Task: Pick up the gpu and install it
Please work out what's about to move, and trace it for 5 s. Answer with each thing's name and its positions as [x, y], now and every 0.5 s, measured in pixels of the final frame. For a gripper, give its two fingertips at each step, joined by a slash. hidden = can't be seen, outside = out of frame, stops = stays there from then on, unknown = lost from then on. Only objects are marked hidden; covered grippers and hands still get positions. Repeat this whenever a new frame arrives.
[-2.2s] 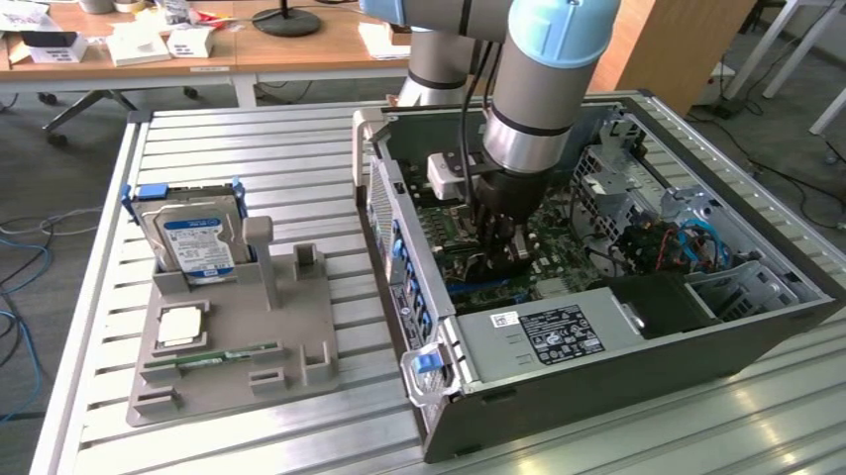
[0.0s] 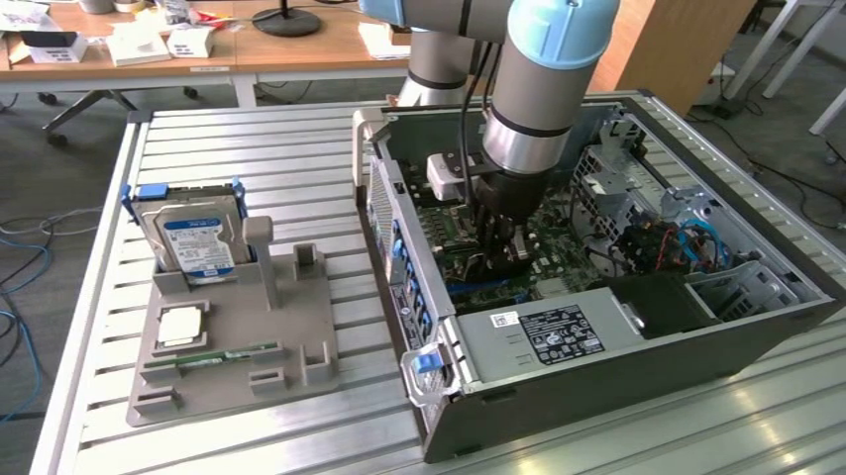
gripper: [481, 262]/[486, 272] [481, 260]/[486, 273] [481, 259]/[487, 274] [480, 258]/[486, 273] [480, 258]/[486, 272] [479, 257]/[485, 272] [478, 257]/[484, 272] [478, 255]/[485, 269] [480, 250]/[487, 265] [481, 245]/[488, 260] [483, 240]/[490, 255]

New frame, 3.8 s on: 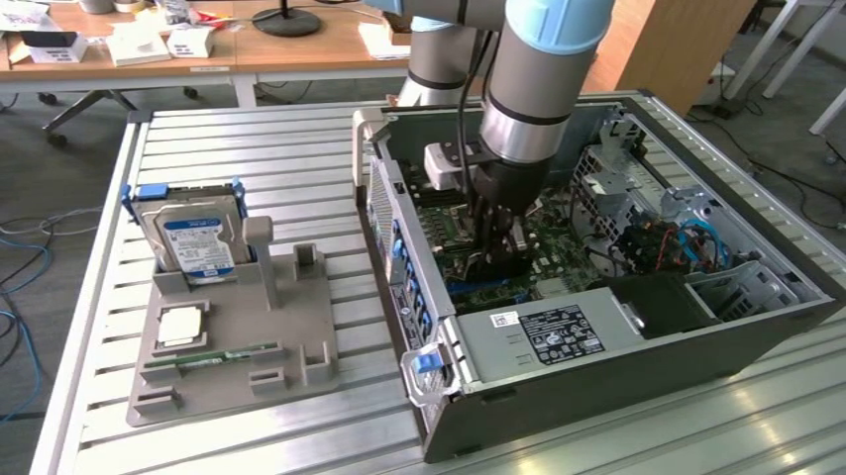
gripper: [479, 252]/[486, 267] [481, 247]/[487, 262] [482, 242]/[489, 257] [484, 236]/[491, 251] [486, 231]/[493, 246] [487, 225]/[495, 240] [489, 219]/[497, 234] [491, 213]/[498, 229] stops

